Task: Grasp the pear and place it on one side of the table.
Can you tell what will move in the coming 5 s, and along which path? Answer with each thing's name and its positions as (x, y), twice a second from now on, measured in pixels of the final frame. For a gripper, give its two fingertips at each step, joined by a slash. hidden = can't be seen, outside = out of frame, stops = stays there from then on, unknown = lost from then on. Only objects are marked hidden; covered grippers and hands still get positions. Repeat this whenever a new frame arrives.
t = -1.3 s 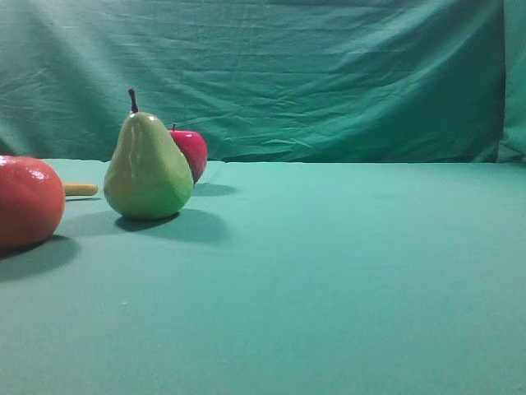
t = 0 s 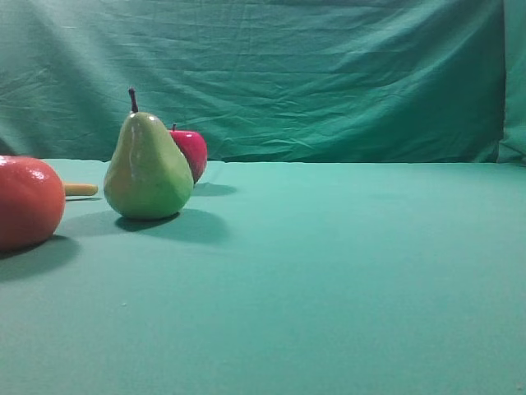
green pear: (149, 168) (149, 168) (149, 168) (149, 168) (149, 168) (157, 157) (199, 103) (252, 52) (519, 129) (519, 161) (521, 170)
black robot gripper: outside outside outside (330, 35)/(399, 0) (230, 87)/(309, 60) (137, 132)/(225, 115) (171, 99)/(251, 84) (217, 69)/(289, 55) (491, 155)/(524, 143) (487, 185)/(524, 175) (483, 132)/(524, 118)

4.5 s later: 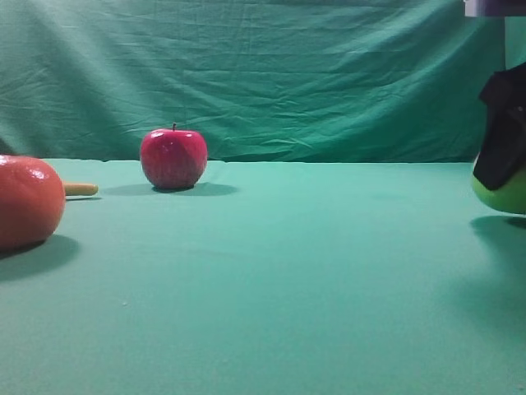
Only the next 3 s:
green pear: (519, 160) (521, 170) stops
black robot gripper: (487, 187)/(524, 178) (483, 134)/(524, 120) outside outside outside outside outside

